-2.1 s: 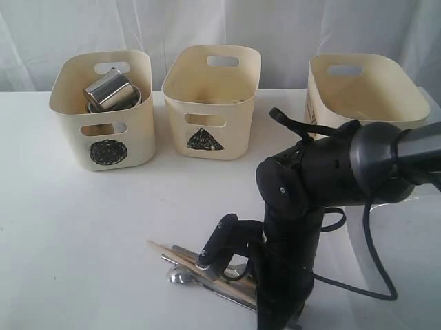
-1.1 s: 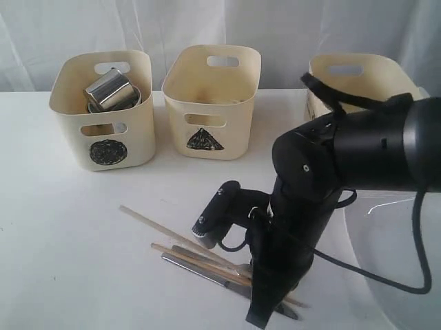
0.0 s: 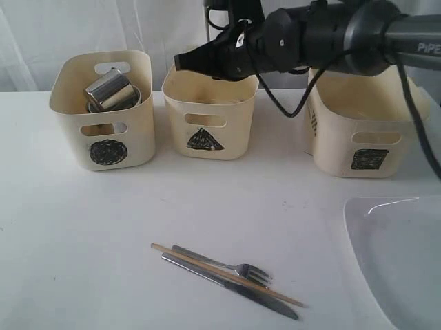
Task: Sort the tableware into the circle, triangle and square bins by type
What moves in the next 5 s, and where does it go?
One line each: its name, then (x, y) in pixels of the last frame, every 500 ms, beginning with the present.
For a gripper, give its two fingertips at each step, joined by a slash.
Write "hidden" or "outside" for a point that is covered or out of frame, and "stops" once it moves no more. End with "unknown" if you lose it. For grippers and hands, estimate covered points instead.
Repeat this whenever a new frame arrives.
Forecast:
wooden chopstick: (208, 36) (223, 64) (230, 97) (227, 112) (227, 112) (227, 112) (227, 112) (227, 112) (227, 112) (227, 112) (224, 117)
wooden chopstick: (227, 275) (227, 275) (227, 275) (227, 275) (227, 275) (226, 272) (222, 260) (215, 241) (216, 40) (199, 40) (208, 107)
robot's right gripper: (207, 65)/(209, 65) (221, 71)/(226, 70) (220, 67)/(238, 65) (254, 203)/(264, 190) (283, 306)/(295, 279) (269, 315)/(277, 291) (271, 302)/(273, 298) (267, 277)/(269, 273) (213, 66)/(217, 66) (203, 72)/(206, 72) (207, 77)/(221, 76)

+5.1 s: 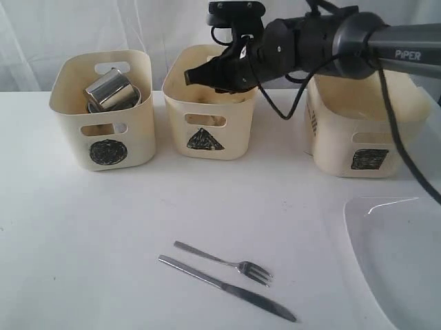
metal spoon: hidden hidden hidden hidden hidden hidden (171, 242) (239, 45) (220, 30) (214, 67) (211, 103)
robot's right gripper: (211, 82)/(225, 80) (241, 159)/(252, 148) (222, 318)/(220, 291) outside/(212, 304) outside/(205, 325) outside (160, 247)/(161, 242) (226, 16)/(230, 14) (214, 4)/(218, 3) (212, 35)/(218, 34) (212, 21)/(229, 18)

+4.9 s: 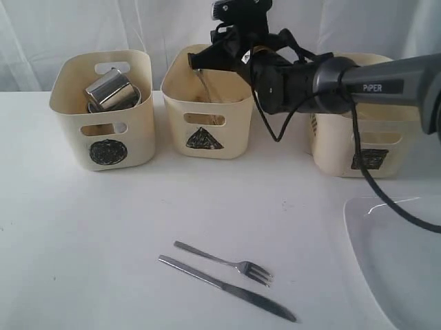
metal spoon: (208, 96) (216, 117) stops
metal fork: (225, 263) (225, 263) (225, 263) (225, 263) (225, 263) (224, 262) (196, 202) hidden (221, 34) (217, 73) (212, 120)
robot's right gripper: (211, 37)/(228, 33) (225, 55)/(228, 53) (231, 215)/(231, 215) (231, 275)/(235, 242) (243, 286)/(247, 253) (249, 278)/(251, 260) (224, 228)/(229, 210) (169, 43)/(184, 29) (217, 57)/(231, 52) (214, 57)/(232, 51) (222, 50)/(242, 42)

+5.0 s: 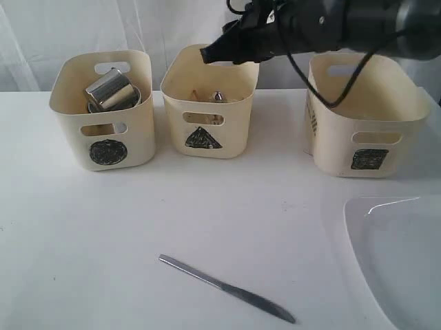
metal table knife: (228, 288) (228, 288) (228, 288) (228, 288) (238, 247) (223, 155) (194, 72) (197, 82) (201, 92) (204, 103) (208, 117)
robot's right gripper: (222, 50)/(242, 42) (198, 210)/(209, 192) (188, 292)/(200, 252) (187, 285)/(196, 260) (225, 239)/(228, 232) (172, 137)/(176, 129) (171, 19)/(179, 13) (201, 2)/outside (215, 51)/(228, 47) (209, 30)/(232, 23) (299, 59)/(302, 58)

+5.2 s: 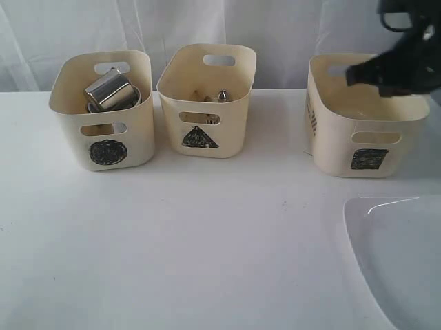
white square plate: (427, 265) (427, 265) (427, 265) (427, 265) (427, 265) (427, 265) (421, 254) (412, 240) (403, 245) (390, 248) (379, 244)
robot's right gripper: (382, 90)/(382, 90) outside outside outside outside outside outside outside outside outside outside

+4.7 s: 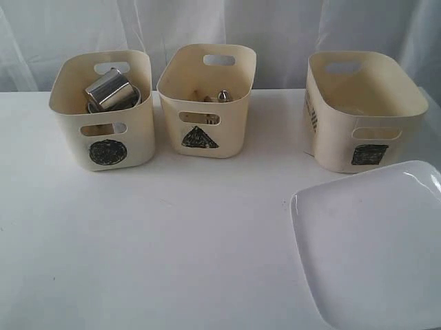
white square plate: (385, 245) (376, 242) (367, 239) (363, 244) (367, 249) (349, 245) (333, 235) (328, 218) (323, 178) (318, 138) (350, 19)
robot's right gripper: outside outside outside outside outside (420, 251)/(422, 252) (411, 228)/(412, 230) (411, 229)/(413, 230) (388, 211)/(389, 213) (395, 154)/(396, 156) (431, 49)/(431, 51)

